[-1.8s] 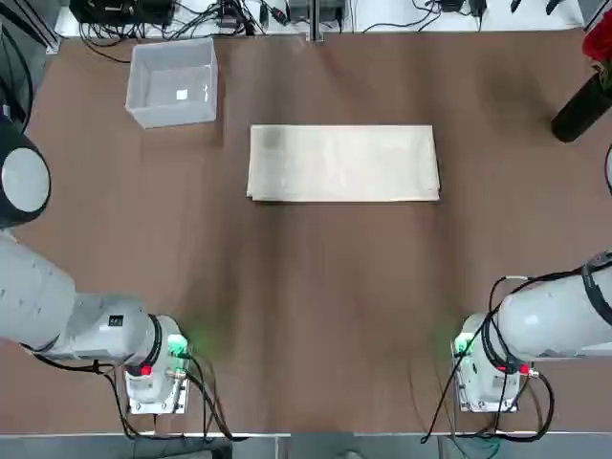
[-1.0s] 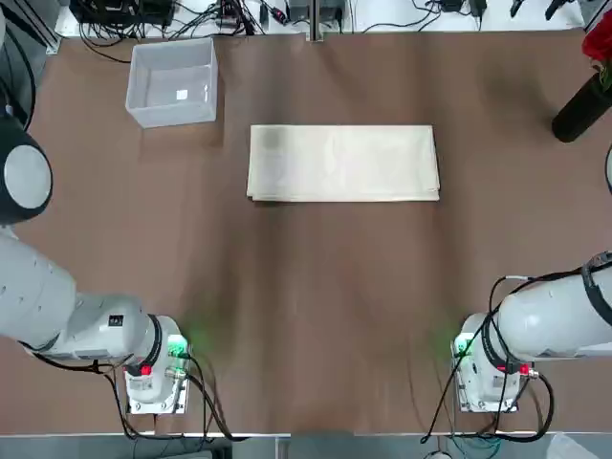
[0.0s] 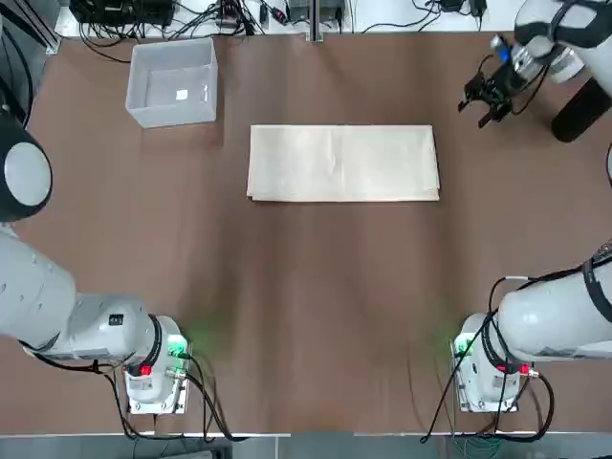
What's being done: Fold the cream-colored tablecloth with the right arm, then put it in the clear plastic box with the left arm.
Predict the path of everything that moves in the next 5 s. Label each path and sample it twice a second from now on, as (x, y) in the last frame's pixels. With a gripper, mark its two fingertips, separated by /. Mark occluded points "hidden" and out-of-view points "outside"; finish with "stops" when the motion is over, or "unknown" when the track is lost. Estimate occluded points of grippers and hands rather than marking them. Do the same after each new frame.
cream-colored tablecloth: (343, 164) (343, 164) (343, 164) (343, 164) (343, 164) (343, 161) (346, 157) (349, 155) (340, 156) (332, 155) (322, 155)
right gripper: (459, 111)/(480, 127) (439, 131)/(459, 146) (424, 149)/(441, 162) (424, 155)/(438, 164) (423, 157)/(431, 160) (422, 151)/(426, 151) (423, 139)/(426, 138) (423, 128)/(426, 126) (404, 115)/(406, 113) (381, 104)/(384, 101) (358, 99)/(361, 97)

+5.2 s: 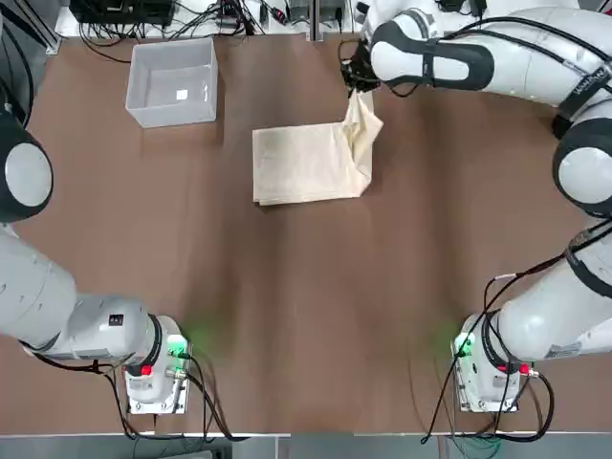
cream-colored tablecloth: (318, 155) (311, 155) (307, 156) (302, 158) (299, 161) (298, 164) (298, 164) (298, 164) (297, 161) stops
right gripper: (349, 98)/(352, 95) (324, 99)/(327, 97) (304, 103)/(307, 100) (293, 113)/(297, 111) (290, 126)/(294, 123) (286, 136)/(290, 133) (281, 139)/(285, 137) (274, 145)/(279, 147) (267, 127)/(286, 142) (275, 105)/(300, 123) (315, 82)/(339, 93)

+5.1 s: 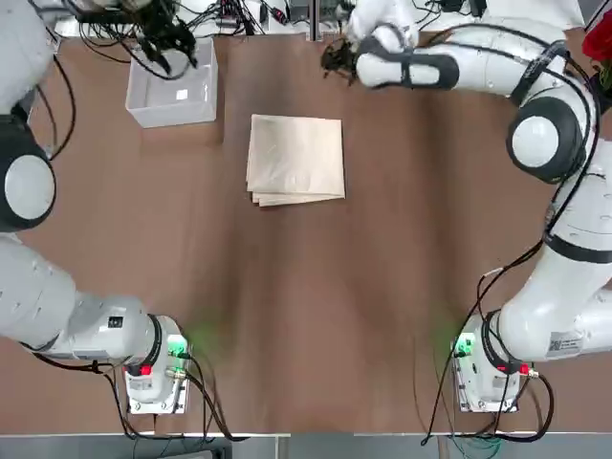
cream-colored tablecloth: (296, 160) (296, 160) (296, 160) (296, 160) (297, 160) (297, 160) (296, 160) (292, 163) (267, 168) (243, 175) (239, 177)
left gripper: (196, 67)/(169, 74) (236, 105)/(212, 113) (251, 121)/(229, 130) (260, 131)/(240, 142) (266, 138)/(248, 147) (266, 139)/(256, 144) (264, 139)/(261, 140) (257, 137)/(253, 137) (236, 134)/(232, 133) (216, 134)/(212, 132) (225, 134)/(221, 132)
right gripper: (324, 77)/(348, 87) (429, 27)/(456, 32) (472, 18)/(503, 19) (500, 18)/(534, 16) (516, 18)/(552, 14) (517, 18)/(553, 14) (516, 17)/(551, 13) (505, 16)/(539, 11) (506, 14)/(541, 9) (513, 11)/(548, 7) (518, 12)/(553, 11)

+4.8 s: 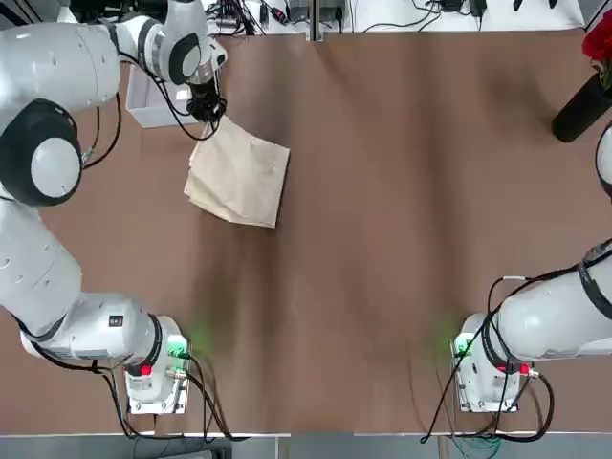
cream-colored tablecloth: (237, 174) (243, 181) (250, 182) (259, 182) (263, 180) stops
left gripper: (215, 131)/(211, 129) (240, 138)/(236, 137) (258, 142)/(255, 142) (270, 143)/(266, 143) (282, 143)/(267, 143) (291, 115)/(267, 124) (272, 115)/(248, 124) (253, 121)/(230, 129) (246, 140)/(227, 150) (249, 145)/(231, 156) (252, 144)/(235, 158)

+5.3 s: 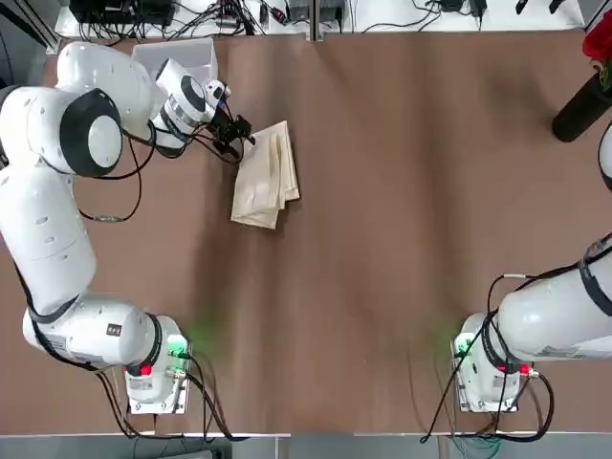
cream-colored tablecloth: (265, 176) (266, 176) (268, 175) (269, 177) (270, 178) (271, 180) (274, 184) (271, 182) (256, 171) (227, 150) (181, 123)
left gripper: (254, 143)/(238, 159) (261, 141)/(244, 156) (271, 136)/(250, 152) (270, 140)/(250, 153) (270, 144)/(250, 154) (270, 148)/(253, 155) (269, 154)/(259, 157) (263, 152)/(259, 153) (250, 137)/(246, 138) (225, 115)/(221, 117) (184, 85)/(180, 88)

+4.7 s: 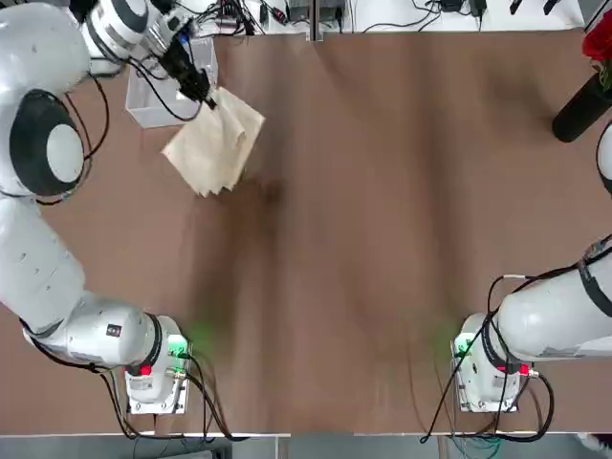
cream-colored tablecloth: (215, 142) (158, 111) (133, 90) (143, 87) (154, 84) (160, 77) (164, 68) stops
left gripper: (215, 106)/(211, 108) (164, 72)/(160, 75) (139, 54)/(135, 56) (151, 52)/(147, 55) (164, 51)/(160, 53) (170, 45)/(166, 47) (175, 39)/(170, 41) outside outside outside outside

